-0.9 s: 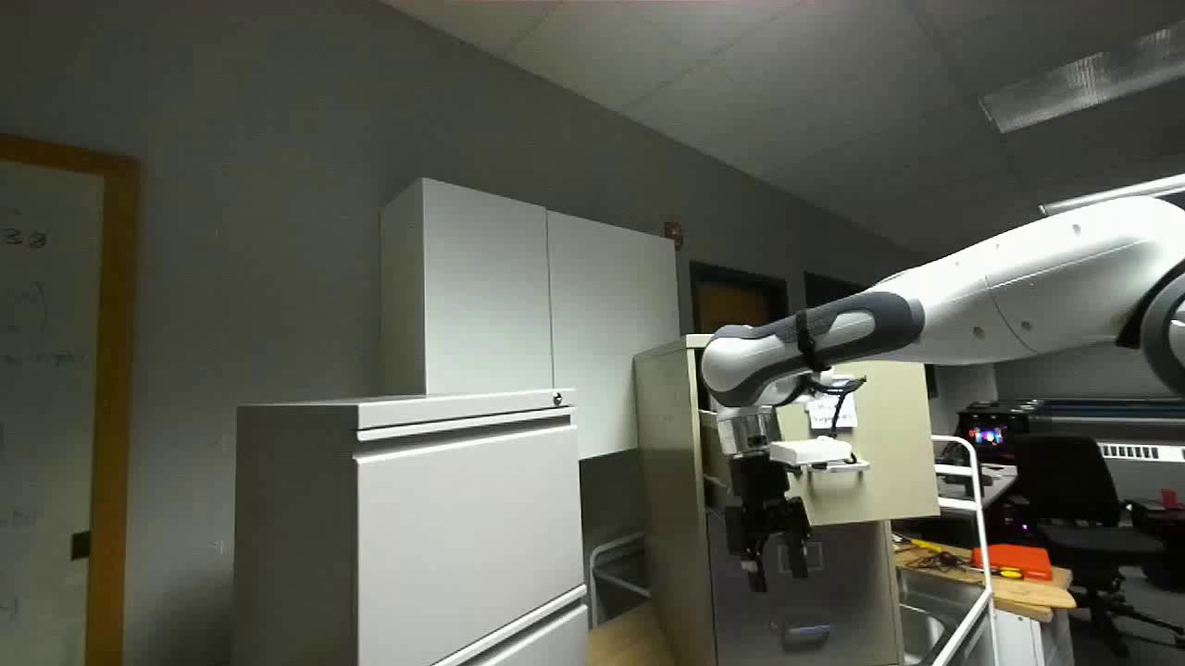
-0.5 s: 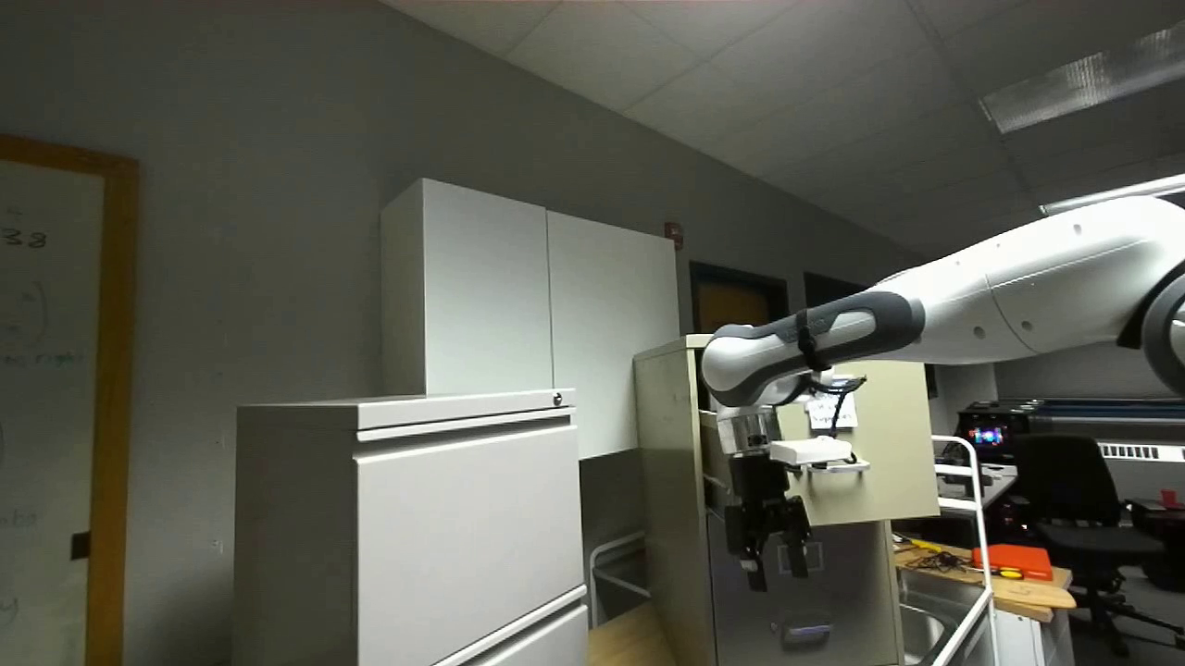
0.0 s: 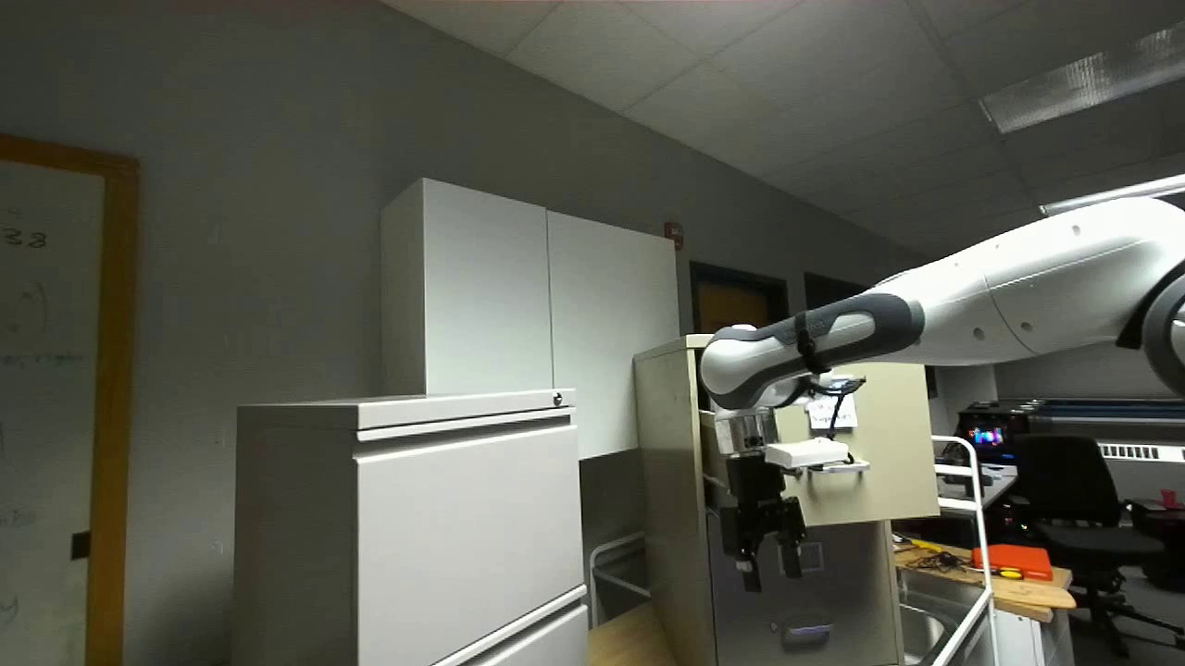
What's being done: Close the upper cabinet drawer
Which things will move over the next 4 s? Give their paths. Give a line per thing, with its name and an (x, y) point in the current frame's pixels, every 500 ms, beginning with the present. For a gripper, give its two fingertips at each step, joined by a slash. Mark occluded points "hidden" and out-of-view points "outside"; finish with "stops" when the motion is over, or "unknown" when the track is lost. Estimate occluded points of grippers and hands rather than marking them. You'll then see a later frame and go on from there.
beige filing cabinet drawer: (822, 435) (822, 435) (822, 435) (821, 434) (819, 434) (814, 432) (804, 429) (794, 425) (789, 424)
gripper: (795, 578)/(755, 590) (756, 556)/(736, 564) (756, 506)/(756, 506) (769, 462)/(769, 462) (768, 459)/(767, 459) (761, 457)/(760, 457) (749, 453)/(749, 453) (740, 450)/(740, 450) (734, 448)/(734, 448)

